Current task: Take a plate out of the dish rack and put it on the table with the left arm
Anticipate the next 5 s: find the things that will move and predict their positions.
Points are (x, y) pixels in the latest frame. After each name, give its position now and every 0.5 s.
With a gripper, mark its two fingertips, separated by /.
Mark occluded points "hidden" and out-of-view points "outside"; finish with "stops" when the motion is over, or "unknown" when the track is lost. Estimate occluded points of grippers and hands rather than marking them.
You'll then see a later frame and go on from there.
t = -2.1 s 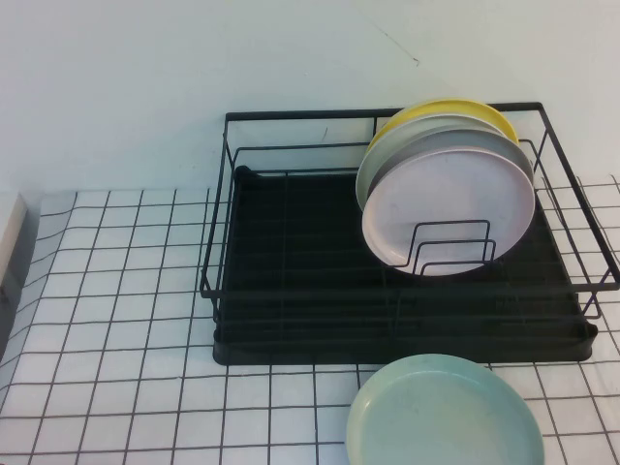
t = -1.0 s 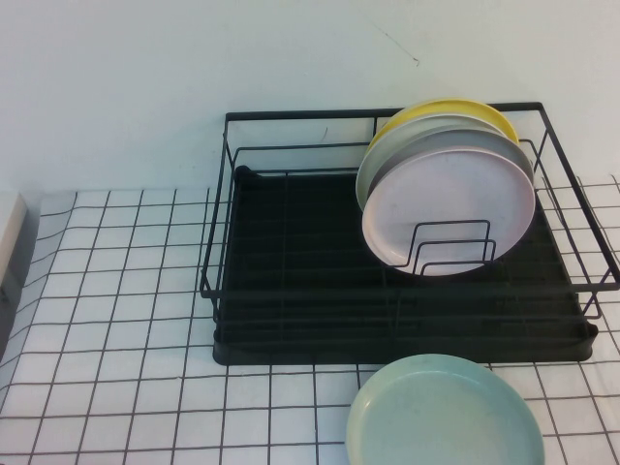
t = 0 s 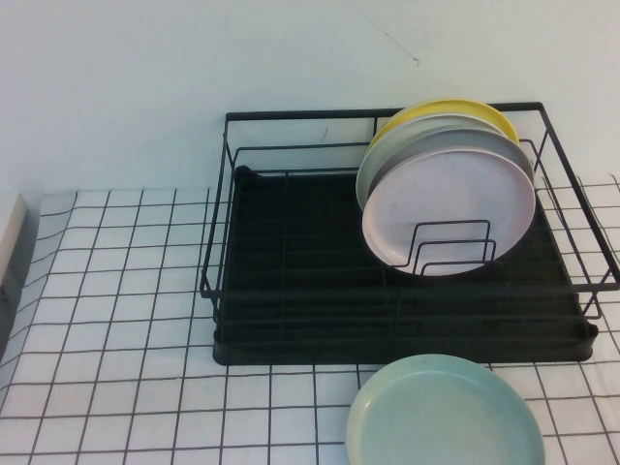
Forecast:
pale pink plate: (449, 211) (449, 211) (449, 211) (449, 211) (449, 211) (449, 211) (448, 211) (443, 203) (431, 213) (419, 270) (408, 328)
gray plate: (450, 192) (450, 192) (450, 192) (450, 192) (450, 192) (451, 191) (458, 190) (467, 189) stops
robot's left gripper: outside outside outside (175, 106)/(175, 106) (342, 151)/(353, 164) (360, 136)/(382, 166) (376, 133)/(390, 151) (381, 142)/(383, 145) (342, 80)/(345, 83) (291, 52)/(294, 53) (285, 209)/(288, 210)

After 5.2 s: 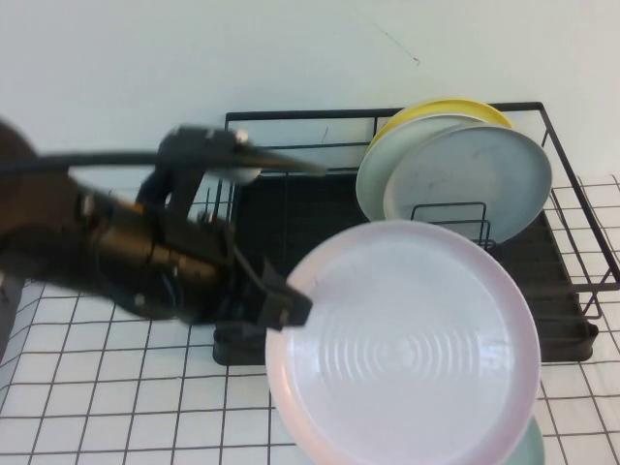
pale pink plate: (403, 351) (410, 380) (417, 409) (431, 403) (441, 402) (438, 415) (450, 416) (440, 418) (436, 422) (437, 427) (437, 428)
robot's left gripper: (284, 277)/(287, 278) (289, 365)/(292, 365) (312, 388)/(315, 388) (329, 375)/(332, 375) (333, 379)/(336, 379) (333, 403)/(335, 402) (346, 386)/(365, 387) (338, 389)/(371, 392) (331, 400)/(375, 410) (324, 394)/(369, 411) (298, 311)/(300, 312)

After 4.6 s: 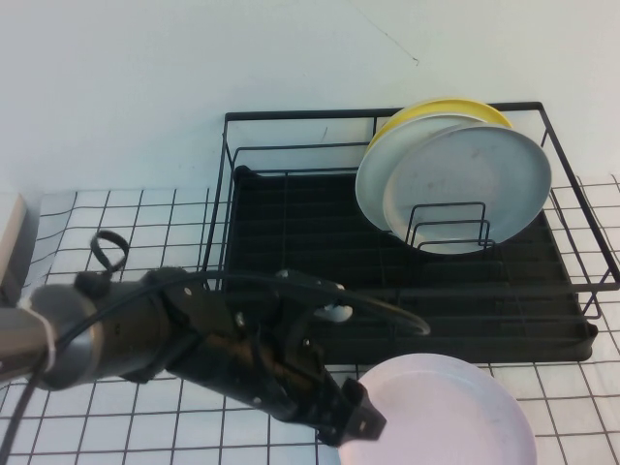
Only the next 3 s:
robot's left gripper: (324, 383)/(366, 400) (282, 282)/(283, 283) (160, 168)/(161, 168) (74, 156)/(74, 156) outside outside outside

